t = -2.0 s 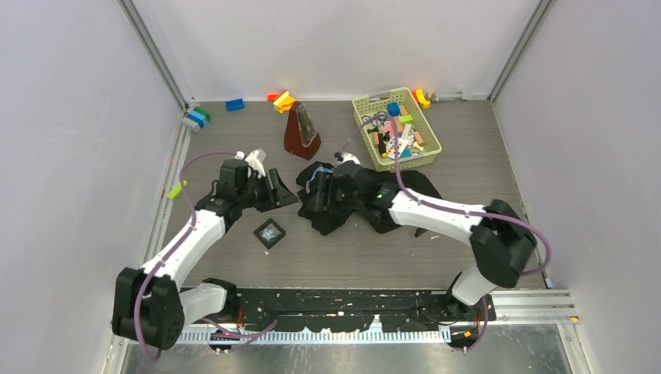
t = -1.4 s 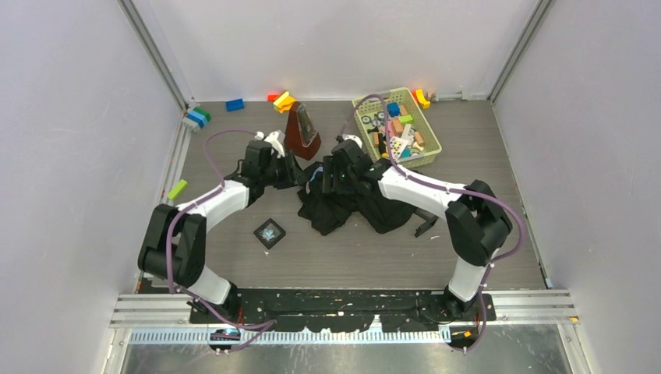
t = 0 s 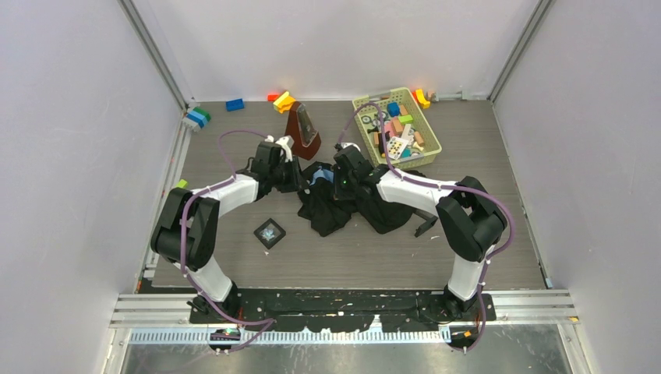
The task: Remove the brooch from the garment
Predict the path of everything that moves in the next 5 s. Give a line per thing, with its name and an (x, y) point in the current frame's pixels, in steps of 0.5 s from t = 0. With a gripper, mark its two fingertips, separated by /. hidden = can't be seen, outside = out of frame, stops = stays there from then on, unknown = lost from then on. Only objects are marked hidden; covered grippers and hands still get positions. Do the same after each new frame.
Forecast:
robot's right gripper: (333, 195)/(334, 195) (333, 195)/(334, 195) (329, 199)/(330, 199) (326, 196)/(344, 199) (313, 177)/(321, 185) (312, 178)/(315, 181) (310, 179)/(314, 182) (311, 180)/(314, 183) (311, 183)/(314, 184) (310, 187)/(312, 187) (313, 192)/(315, 192)

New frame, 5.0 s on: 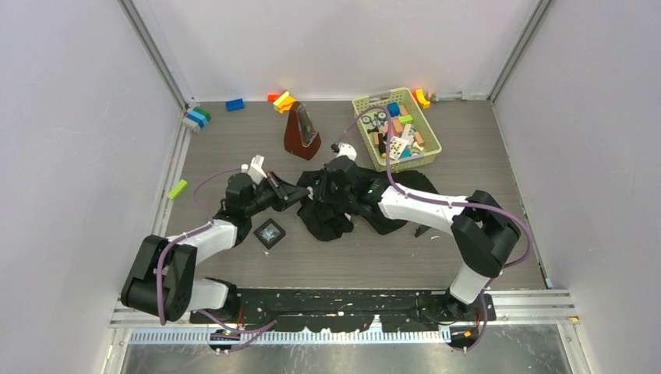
small round brooch: (310, 192) (309, 198) (303, 198) (301, 186) (316, 175) (316, 176) (316, 176) (316, 177) (316, 178) (318, 180) (324, 188)
robot's left gripper: (308, 191)/(309, 190) (305, 191)/(306, 191) (300, 198)/(301, 198) (298, 183)/(299, 183) (309, 171)/(309, 171) (310, 172)/(310, 172) (312, 174)/(312, 174) (312, 175)/(312, 175) (311, 175)/(311, 175) (312, 175)/(312, 175) (311, 181)/(312, 180)
robot's right gripper: (313, 193)/(316, 193) (316, 197)/(316, 197) (330, 185)/(330, 185) (330, 192)/(344, 194) (323, 183)/(332, 183) (320, 180)/(327, 180) (317, 179)/(321, 179) (315, 179)/(318, 179) (317, 177)/(319, 179) (320, 176)/(329, 183) (331, 173)/(342, 179)

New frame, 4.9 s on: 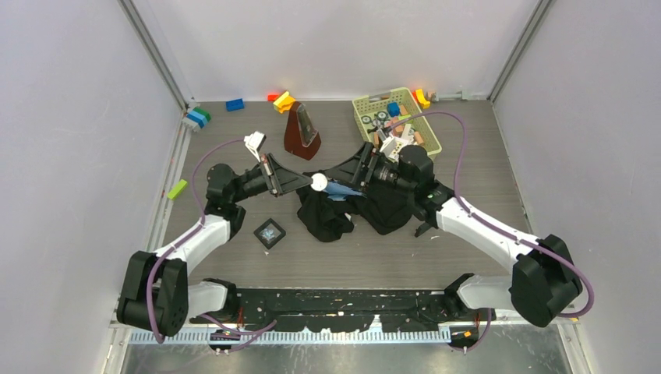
small round brooch: (319, 182) (334, 201) (318, 214) (326, 203) (325, 214) (327, 221) (330, 223) (325, 227) (325, 230) (328, 232) (331, 233)
black square display case: (424, 222) (424, 222) (424, 222) (426, 225) (422, 226) (402, 230) (352, 237) (345, 229) (347, 230) (349, 231) (351, 235)
robot's left gripper: (312, 179)/(312, 179) (329, 197)/(330, 197) (313, 211)/(314, 211) (322, 196)/(323, 196) (322, 211)/(323, 211) (324, 217)/(324, 218) (326, 219)/(327, 220) (322, 223)/(323, 223) (323, 225)/(324, 226) (326, 228)/(327, 228) (330, 224)/(331, 224)
robot's right gripper: (327, 173)/(338, 180) (359, 179)/(382, 189) (424, 199)/(451, 215) (423, 217)/(440, 228) (426, 225)/(428, 227) (407, 228)/(410, 229) (359, 235)/(362, 235) (346, 220)/(363, 217) (344, 218)/(365, 217) (342, 227)/(359, 226) (351, 227)/(353, 227)

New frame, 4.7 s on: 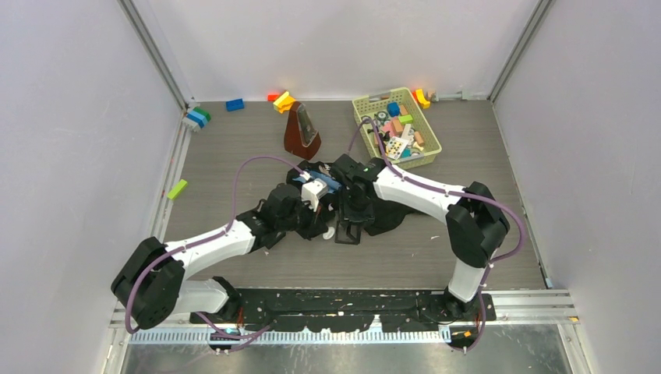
black square display case: (349, 231) (352, 236) (352, 241) (331, 239) (327, 240) (328, 241) stops
robot's right gripper: (345, 228)/(359, 228) (350, 227)/(352, 227) (341, 237)/(343, 237) (328, 232)/(329, 232) (330, 231)/(333, 233) (332, 232)/(337, 235) (331, 231)/(333, 232) (331, 232)/(332, 233) (330, 232)/(330, 232) (335, 232)/(335, 232) (337, 230)/(337, 231)

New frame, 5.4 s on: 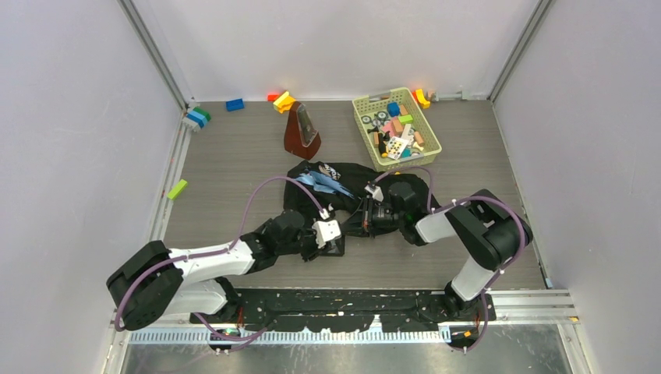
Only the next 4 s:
black square display case: (332, 244) (347, 240) (354, 241) stops
robot's left gripper: (327, 238)/(330, 248) (320, 227)/(327, 236) (314, 220)/(325, 233) (317, 222)/(328, 234) (273, 192)/(300, 200) (229, 186)/(259, 183) stops
robot's right gripper: (337, 231)/(337, 231) (348, 229)/(348, 229) (347, 235)/(347, 235) (349, 231)/(360, 234) (398, 184)/(421, 191) (443, 185)/(468, 197) (442, 180)/(465, 190) (428, 180)/(454, 185) (429, 179)/(456, 184)

